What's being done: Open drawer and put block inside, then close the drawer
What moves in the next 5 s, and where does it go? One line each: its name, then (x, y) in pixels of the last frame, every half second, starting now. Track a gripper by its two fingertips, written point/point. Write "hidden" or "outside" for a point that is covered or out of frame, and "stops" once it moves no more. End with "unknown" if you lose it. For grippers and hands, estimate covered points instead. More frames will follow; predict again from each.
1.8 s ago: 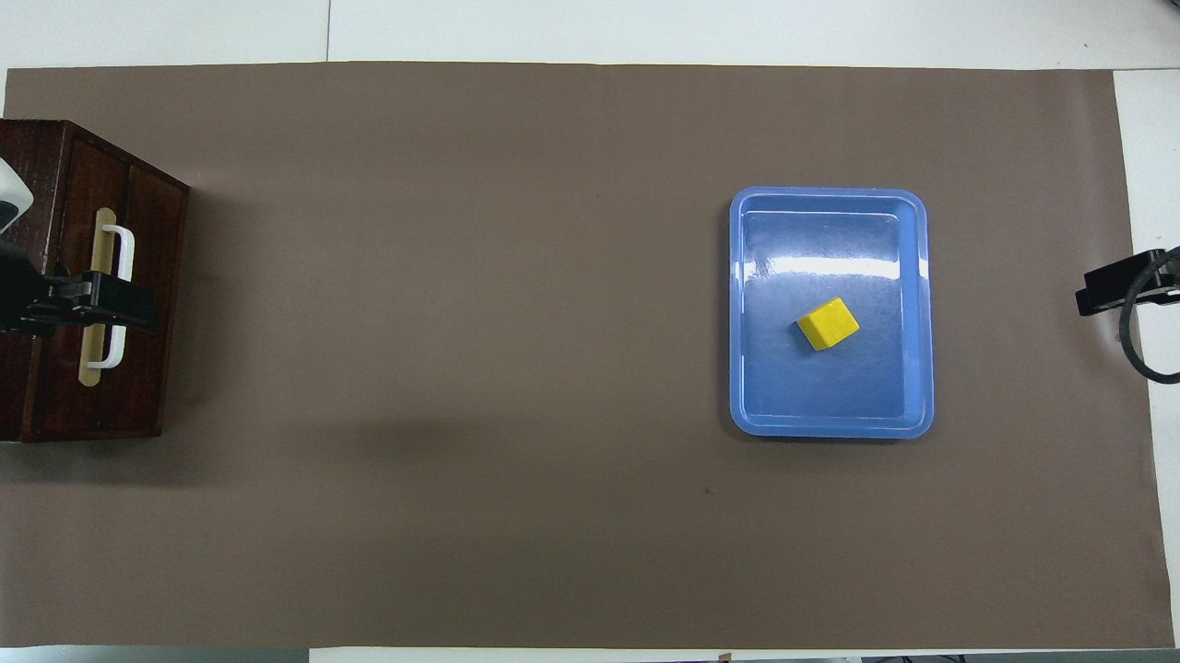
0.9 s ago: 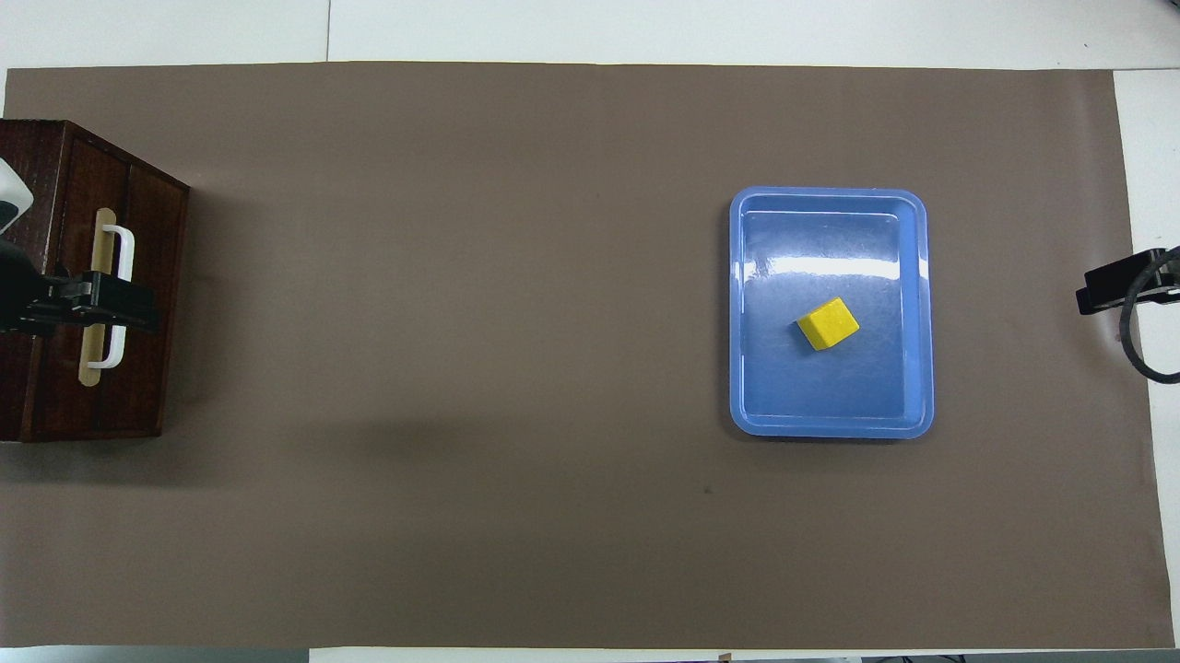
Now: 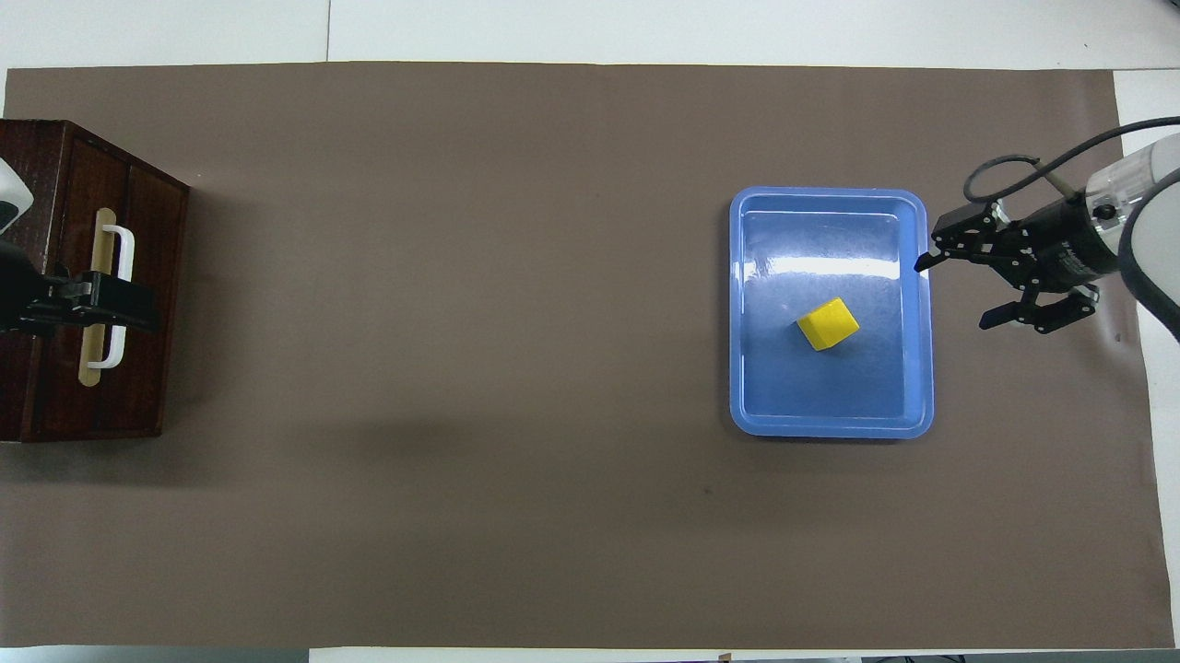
yellow block: (828, 324) (828, 324) (828, 324) (828, 324) (828, 324) (828, 324) (828, 322) (830, 308) (830, 256) (738, 226) (620, 223)
robot's right gripper: (981, 318)/(920, 266) (915, 335)/(871, 275) (888, 328)/(845, 271) (866, 313)/(831, 256) (858, 336)/(820, 281) (855, 343)/(817, 290) (842, 335)/(820, 303) (844, 322)/(824, 289) (849, 272)/(833, 231) (755, 245)/(744, 195) (628, 247)/(621, 194)

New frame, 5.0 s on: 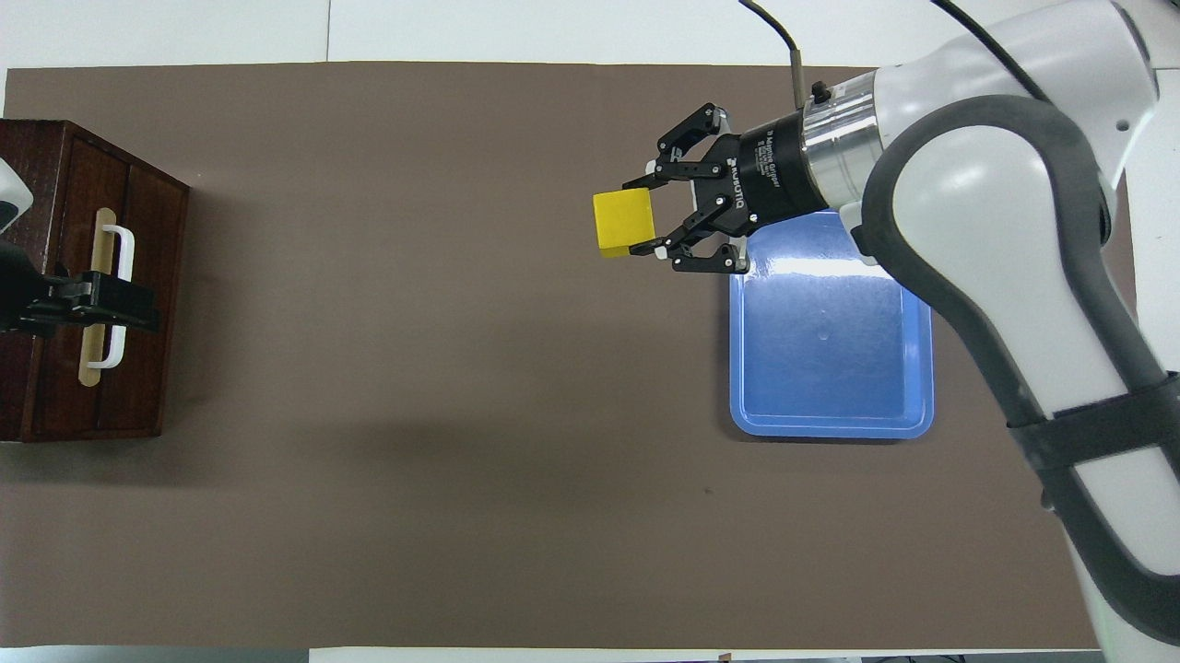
yellow block: (623, 221) (577, 249) (531, 276) (534, 282) (540, 278) (552, 270) (563, 263) (566, 263) (566, 263) (580, 261) (590, 259)
robot's left gripper: (148, 321)/(50, 327) (154, 323)/(56, 327) (233, 337)/(136, 336) (263, 312)/(172, 300) (218, 285)/(132, 275) (215, 295)/(130, 282) (189, 287)/(102, 274) (185, 284)/(97, 271) (197, 288)/(111, 274) (204, 288)/(120, 274) (233, 287)/(150, 272)
robot's right gripper: (637, 247)/(629, 193) (573, 269)/(568, 215) (541, 301)/(537, 249) (543, 308)/(540, 256) (549, 304)/(546, 252) (561, 296)/(559, 244) (570, 290)/(568, 239) (573, 290)/(571, 239) (574, 290)/(572, 239) (586, 287)/(584, 236) (597, 283)/(595, 232)

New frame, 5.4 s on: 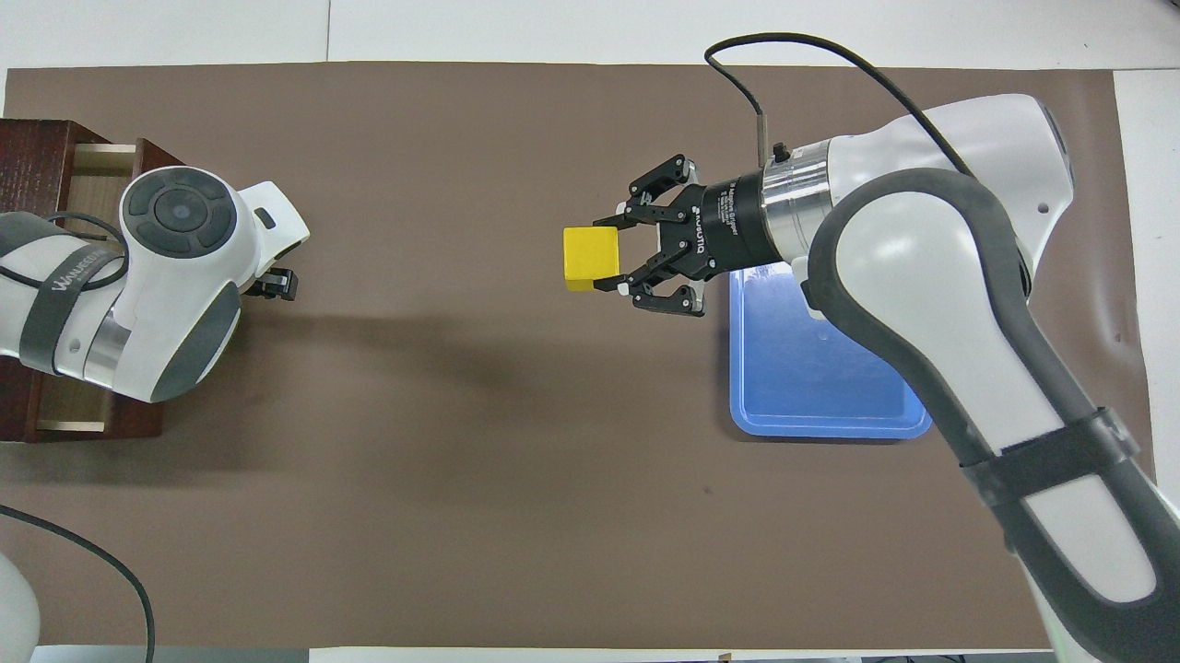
yellow block: (592, 258) (592, 258) (592, 258) (592, 258) (592, 258) (592, 258) (592, 258) (590, 258) (580, 264) (560, 271) (528, 282)
wooden drawer with white handle: (100, 289) (115, 291) (119, 291) stops
robot's left gripper: (264, 289)/(183, 275) (289, 292)/(210, 279) (293, 293)/(214, 281) (298, 294)/(219, 282) (303, 295)/(224, 282) (303, 300)/(223, 287) (295, 292)/(210, 280) (299, 279)/(206, 295) (377, 272)/(327, 347) (404, 265)/(397, 356) (481, 272)/(486, 360)
robot's right gripper: (598, 282)/(597, 231) (599, 282)/(597, 231) (599, 282)/(597, 231) (599, 282)/(597, 231) (599, 282)/(597, 231) (599, 282)/(597, 231) (598, 282)/(597, 231) (597, 283)/(596, 232) (585, 289)/(583, 238) (567, 295)/(566, 244) (533, 308)/(532, 256)

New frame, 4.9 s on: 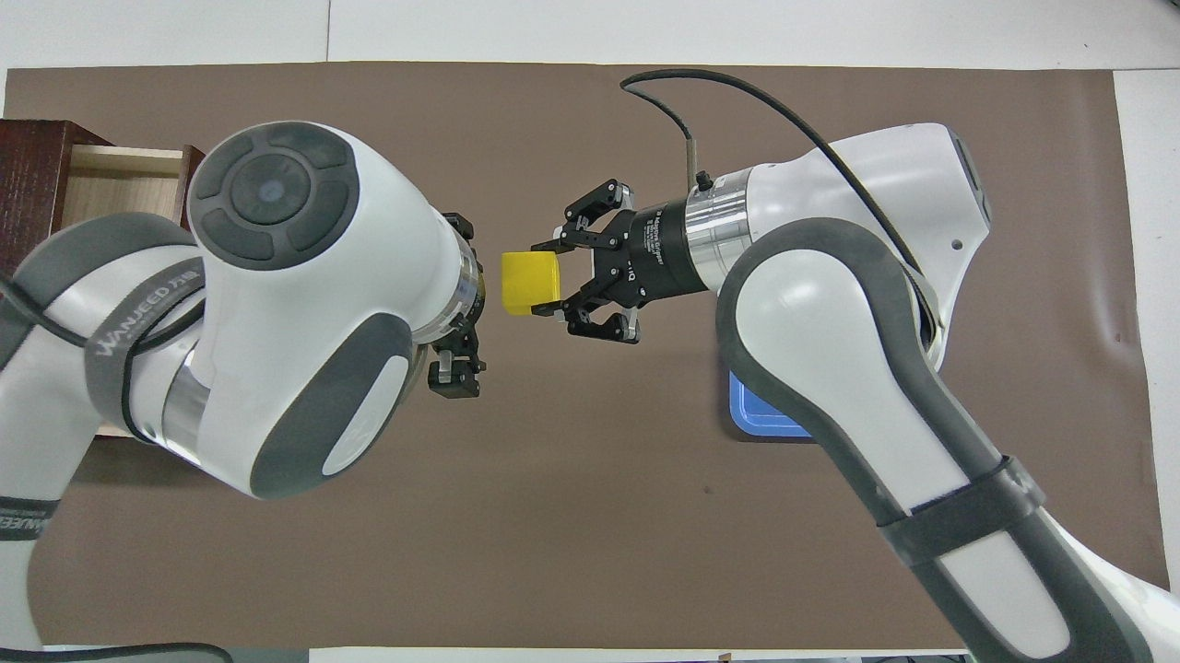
yellow block: (529, 282) (525, 284) (525, 284) (525, 284) (525, 284) (525, 284) (526, 285) (523, 282) (478, 268) (295, 225) (136, 227)
robot's left gripper: (469, 273)/(473, 361) (483, 266)/(488, 353) (492, 254)/(498, 339) (492, 252)/(497, 338) (491, 252)/(496, 337) (499, 254)/(503, 338) (501, 267)/(503, 317) (502, 263)/(505, 313) (459, 249)/(459, 299) (284, 204)/(273, 253) (125, 207)/(110, 254)
robot's right gripper: (537, 307)/(535, 255) (532, 309)/(531, 257) (532, 309)/(530, 257) (532, 309)/(530, 257) (532, 309)/(530, 257) (532, 309)/(530, 257) (531, 312)/(529, 260) (533, 317)/(533, 249) (561, 308)/(563, 219) (731, 270)/(720, 184) (865, 294)/(808, 235)

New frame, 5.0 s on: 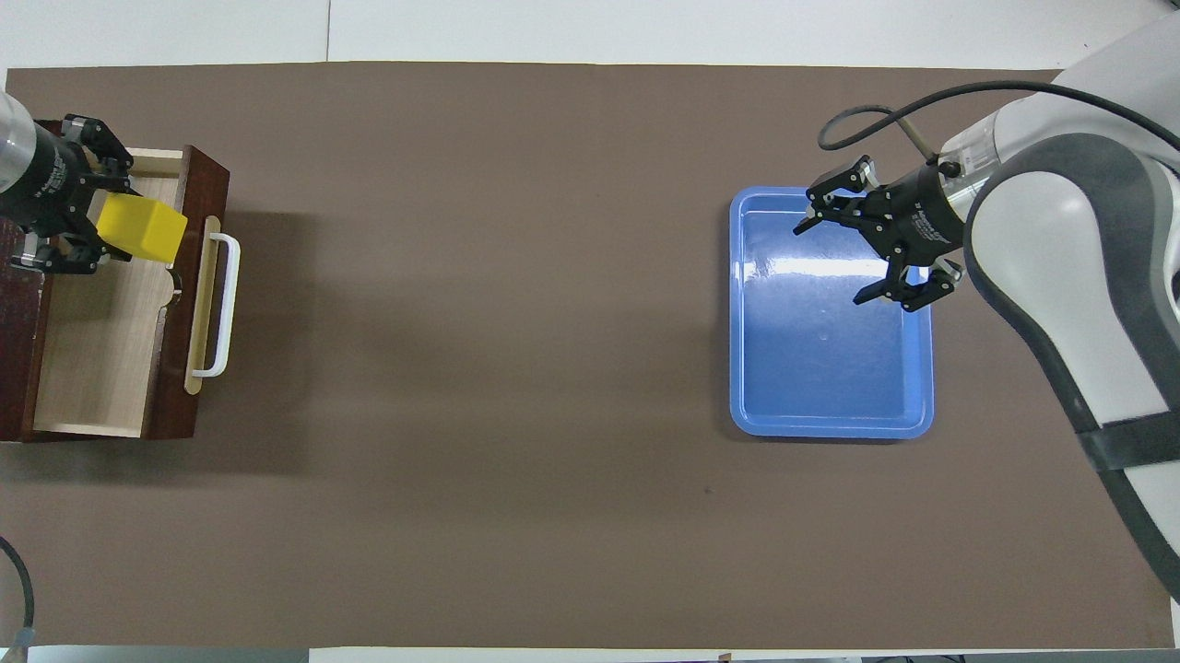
yellow block: (140, 227) (105, 245) (115, 269) (123, 275) (129, 280) stops
robot's left gripper: (134, 206)/(119, 254) (110, 231)/(98, 276) (101, 247)/(91, 292) (118, 255)/(111, 298) (122, 262)/(115, 305) (112, 251)/(102, 317) (67, 242)/(53, 323) (21, 233)/outside (43, 260)/outside (97, 298)/outside (124, 324)/(21, 336)
robot's right gripper: (854, 293)/(800, 231) (1005, 281)/(921, 263) (1139, 285)/(1038, 295) (1152, 332)/(1051, 342) (1158, 325)/(1058, 332) (1169, 312)/(1066, 319) stops

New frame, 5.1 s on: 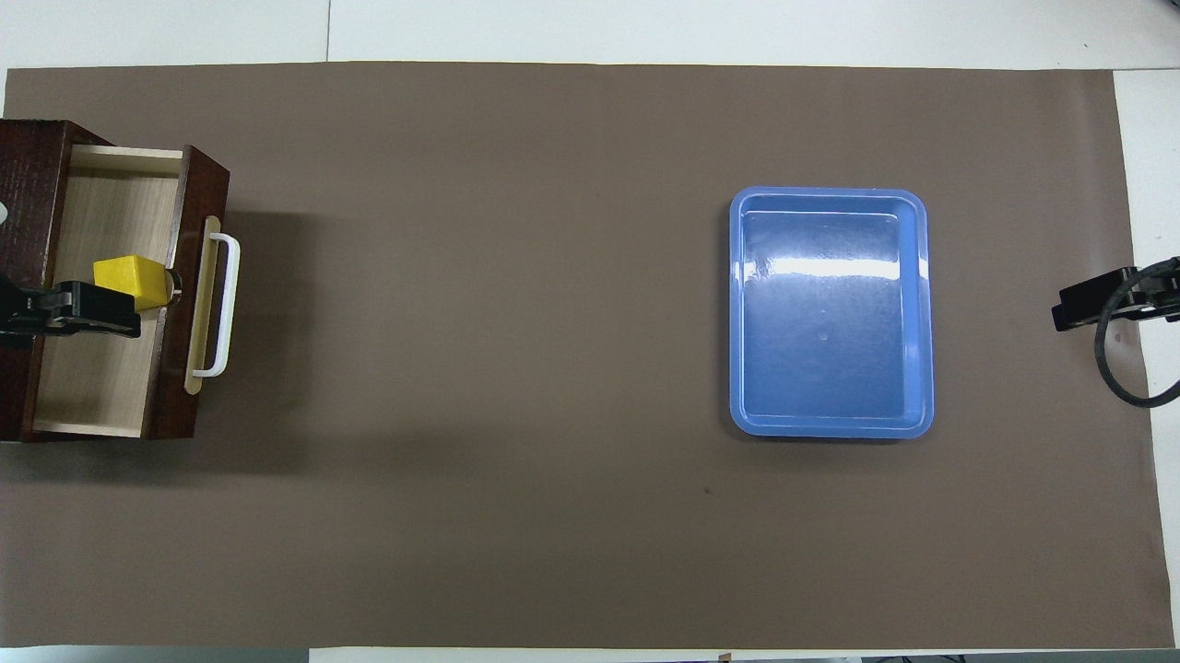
wooden drawer with white handle: (127, 291) (127, 291) (127, 291) (127, 291) (127, 291) (127, 291) (127, 291) (111, 290) (78, 287) (66, 285) (66, 285)
robot's left gripper: (129, 327)/(27, 338) (149, 329)/(50, 336) (161, 330)/(63, 335) (184, 320)/(89, 323) (268, 316)/(187, 315) (276, 310)/(197, 308) (275, 310)/(196, 309) (255, 309)/(177, 308) (164, 297)/(84, 301) (138, 295)/(58, 299) (109, 323)/(13, 323)

